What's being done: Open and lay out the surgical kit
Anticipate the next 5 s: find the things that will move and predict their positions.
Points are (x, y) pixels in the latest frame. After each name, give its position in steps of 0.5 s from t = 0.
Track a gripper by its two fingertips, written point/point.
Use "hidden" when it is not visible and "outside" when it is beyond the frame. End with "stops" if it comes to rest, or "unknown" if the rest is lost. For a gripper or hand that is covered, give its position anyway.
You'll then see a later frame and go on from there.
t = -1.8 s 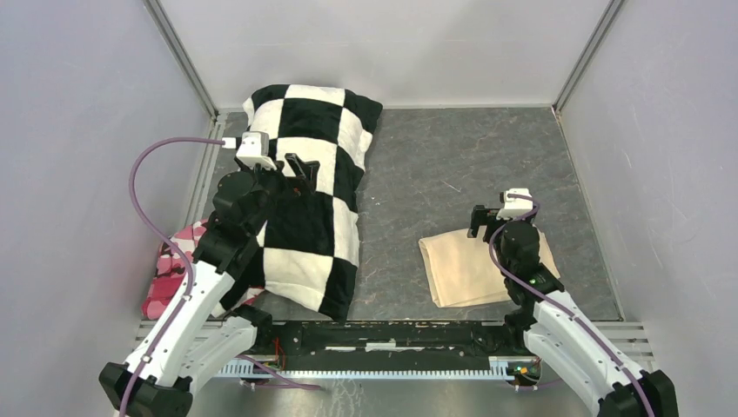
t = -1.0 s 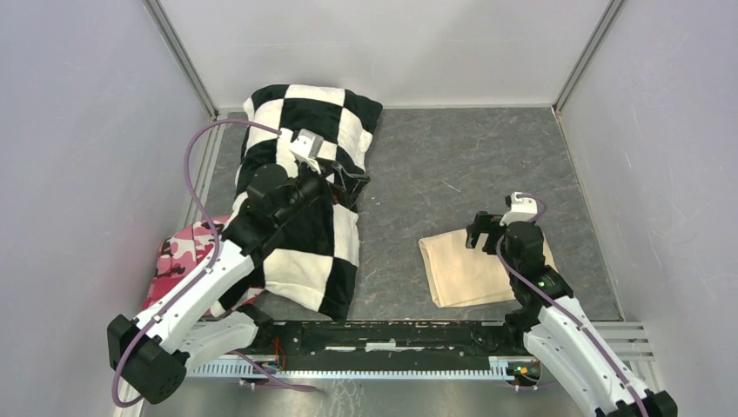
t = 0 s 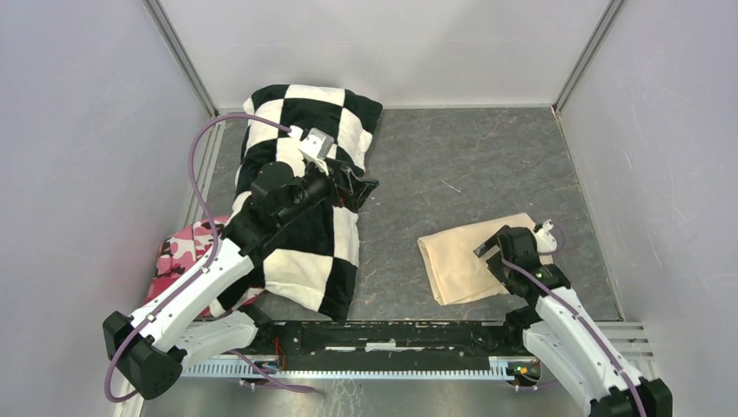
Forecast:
beige cloth kit wrap: (485, 258) (480, 221) (477, 206) (477, 206) (475, 201) (474, 195) (474, 195) (473, 195) (475, 188) (480, 178) (482, 175)
robot's left gripper: (350, 164)/(377, 180) (348, 166)/(376, 181) (365, 175)/(391, 191) (434, 204)/(458, 212) (437, 216)/(460, 219) (443, 215)/(466, 216) (420, 180)/(445, 190) (401, 190)/(427, 201) (374, 173)/(404, 187) (372, 177)/(402, 191) (372, 179)/(401, 193)
robot's right gripper: (478, 251)/(499, 274) (470, 179)/(501, 181) (481, 197)/(512, 198) (497, 200)/(515, 214) (492, 190)/(508, 203) (499, 172)/(521, 184) (507, 211)/(526, 228) (452, 211)/(482, 206) (453, 213)/(483, 209) (460, 197)/(490, 194) (466, 197)/(496, 192)

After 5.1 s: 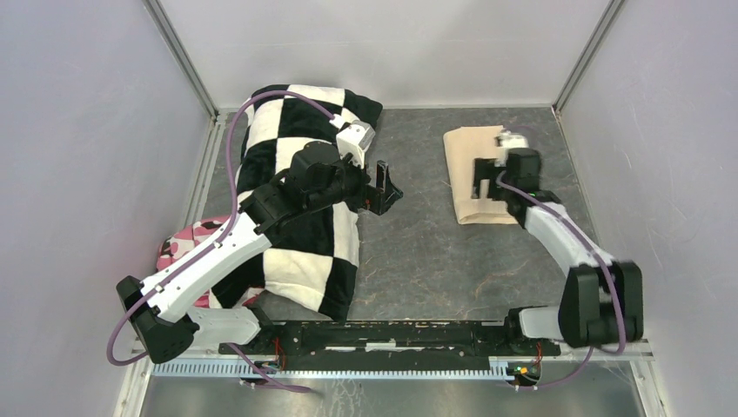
beige cloth kit wrap: (482, 175) (482, 175) (482, 175) (482, 175) (482, 175) (482, 175) (478, 175) (452, 178) stops
robot's left gripper: (372, 179)/(401, 193) (371, 180)/(400, 194) (369, 181)/(399, 195) (370, 181)/(399, 196) (370, 181)/(399, 196) (370, 181)/(399, 195) (322, 168)/(356, 175) (314, 163)/(349, 167) (322, 165)/(356, 171) stops
robot's right gripper: (475, 186)/(506, 185) (512, 204)/(525, 220) (514, 201)/(523, 215) (519, 198)/(530, 212) (521, 201)/(525, 207) (507, 174)/(507, 174) (421, 182)/(421, 182) (394, 209)/(408, 186) (448, 208)/(465, 195) (451, 206)/(462, 196) (456, 206)/(463, 200)

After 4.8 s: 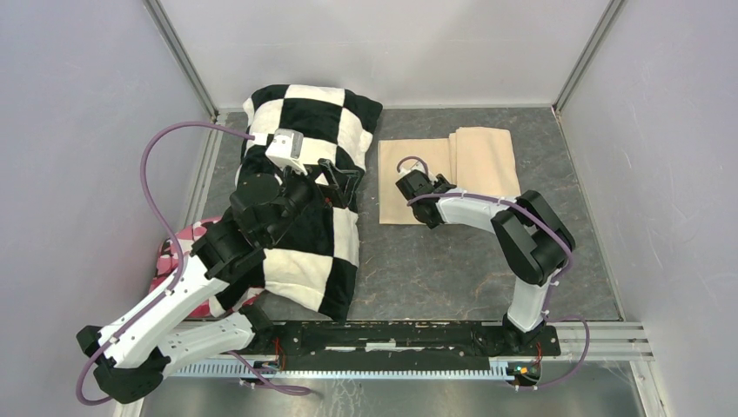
beige cloth kit wrap: (451, 179) (451, 179) (461, 178) (478, 178) (484, 179) stops
robot's left gripper: (324, 166)/(358, 171) (324, 166)/(358, 172) (328, 167)/(361, 173) (335, 169)/(368, 176) (352, 178)/(384, 187) (376, 183)/(407, 190) (383, 154)/(404, 155) (376, 150)/(393, 151) (381, 146)/(392, 147) stops
robot's right gripper: (455, 206)/(464, 198) (459, 202)/(459, 202) (549, 179)/(549, 179) (566, 178)/(590, 186) (464, 178)/(486, 179) (437, 151)/(456, 155) (442, 138)/(462, 140) (447, 140)/(467, 140) stops

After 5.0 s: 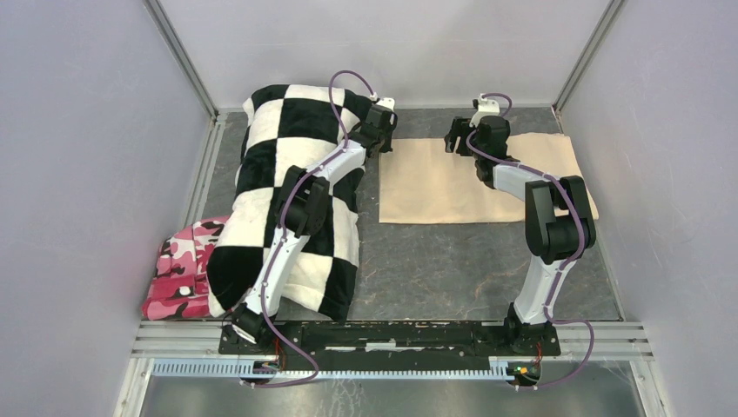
robot's left gripper: (385, 143)/(387, 144) (396, 137)/(397, 137) (401, 132)/(401, 132) (412, 156)/(413, 157) (412, 169)/(413, 170) stops
robot's right gripper: (447, 137)/(468, 137) (451, 137)/(471, 138) (454, 137)/(474, 137) (446, 133)/(467, 136) (428, 141)/(439, 145) (432, 149)/(438, 152) (434, 153)/(438, 156) (437, 146)/(442, 150) (434, 147)/(438, 151) (430, 145)/(435, 150) (425, 147)/(426, 148)

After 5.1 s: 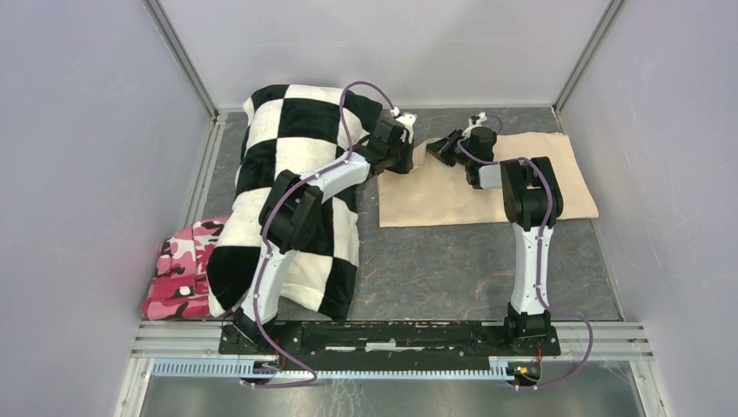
robot's left gripper: (408, 166)/(413, 167) (386, 157)/(409, 162) (398, 156)/(421, 163) (405, 166)/(422, 176) (412, 166)/(412, 166) (410, 164)/(410, 164) (425, 206)/(425, 206) (427, 243)/(427, 243) (423, 231)/(423, 231) (415, 224)/(415, 224) (413, 222)/(413, 222)
robot's right gripper: (425, 147)/(425, 147) (425, 149)/(425, 149) (425, 150)/(425, 150) (425, 150)/(425, 150) (425, 150)/(425, 150) (442, 134)/(460, 143) (506, 160)/(534, 169) (519, 186)/(548, 199) (545, 178)/(566, 195) (552, 169)/(569, 183) (555, 164)/(571, 182)

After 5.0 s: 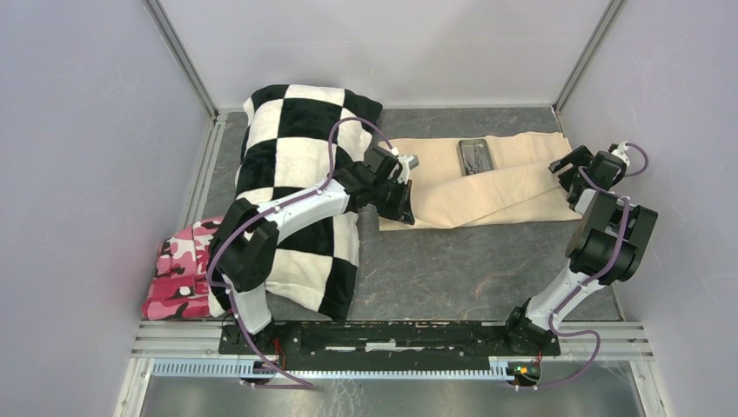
beige cloth kit wrap: (484, 181) (484, 181) (484, 181) (484, 187) (486, 205) (494, 231) (496, 237) (496, 237) (496, 237) (496, 236) (495, 227)
robot's left gripper: (413, 222)/(413, 222) (414, 225)/(414, 225) (415, 224)/(415, 224) (409, 238)/(409, 238) (395, 268)/(395, 268) (379, 285)/(391, 295) (372, 255)/(394, 271) (402, 221)/(431, 236) (424, 191)/(449, 201) (402, 184)/(423, 189) (396, 170)/(417, 174)
robot's right gripper: (554, 164)/(570, 182) (551, 167)/(564, 185) (561, 171)/(561, 171) (588, 189)/(588, 189) (611, 248)/(611, 248) (640, 267)/(648, 289) (562, 197)/(592, 212) (514, 187)/(546, 192) (522, 176)/(552, 180) (519, 176)/(548, 180) (517, 166)/(545, 171)

